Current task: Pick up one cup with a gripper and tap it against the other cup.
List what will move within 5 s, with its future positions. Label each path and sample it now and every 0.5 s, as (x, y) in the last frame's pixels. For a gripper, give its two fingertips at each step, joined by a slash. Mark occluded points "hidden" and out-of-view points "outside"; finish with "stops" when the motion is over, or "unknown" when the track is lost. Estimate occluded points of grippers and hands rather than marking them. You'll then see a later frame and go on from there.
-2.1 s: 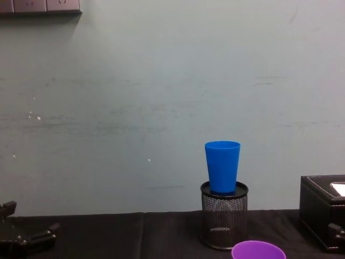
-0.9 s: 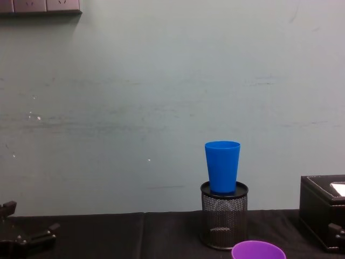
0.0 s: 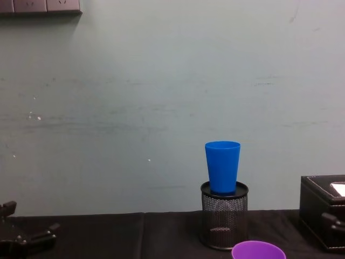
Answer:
purple plastic cup: (258, 258) (258, 258) (258, 258) (259, 258) (260, 258) (261, 258) (262, 250) (264, 214) (265, 182) stops
right gripper: (324, 218)/(344, 204) (330, 258)/(344, 244) (254, 258)/(296, 252) (239, 258)/(276, 245) (236, 258)/(272, 244) (236, 258)/(273, 241) (236, 248)/(275, 229) (238, 206)/(277, 190) (239, 171)/(278, 159) stops

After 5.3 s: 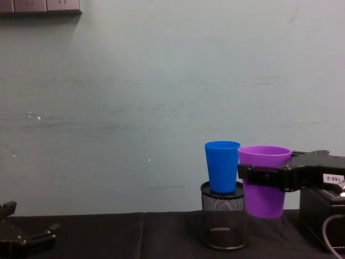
purple plastic cup: (265, 181) (265, 181) (263, 183) (260, 186) (253, 186) (241, 177) (234, 163) (230, 156) (229, 153) stops
blue plastic cup: (223, 166) (223, 166) (223, 166) (223, 166) (223, 166) (221, 165) (218, 162) stops
right gripper: (239, 170)/(278, 158) (239, 170)/(278, 158) (237, 173)/(275, 160) (235, 177)/(272, 163) (229, 178)/(264, 164) (219, 170)/(252, 158) (214, 156)/(244, 146) (210, 149)/(240, 139) (209, 146)/(239, 137) stops

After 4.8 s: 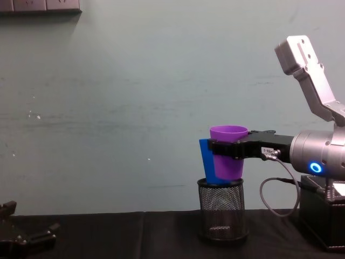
purple plastic cup: (229, 152) (229, 152) (229, 152) (229, 152) (229, 152) (229, 152) (229, 152) (230, 152) (252, 193) (257, 230) (257, 258)
blue plastic cup: (217, 160) (217, 160) (217, 160) (217, 160) (217, 160) (217, 160) (218, 161) (221, 165) stops
right gripper: (209, 145)/(238, 135) (209, 145)/(238, 135) (209, 145)/(238, 135) (209, 145)/(238, 135) (209, 145)/(238, 135) (209, 145)/(238, 135) (208, 144)/(238, 135) (209, 144)/(241, 135) (227, 186)/(264, 169) (231, 225)/(270, 204) (231, 255)/(270, 232)

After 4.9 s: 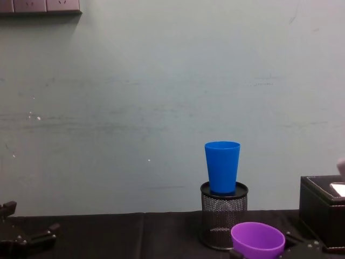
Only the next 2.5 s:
right gripper: (231, 254)/(270, 230) (232, 258)/(271, 236) (231, 229)/(274, 206) (257, 178)/(303, 162) (295, 206)/(342, 194) (296, 220)/(343, 206)

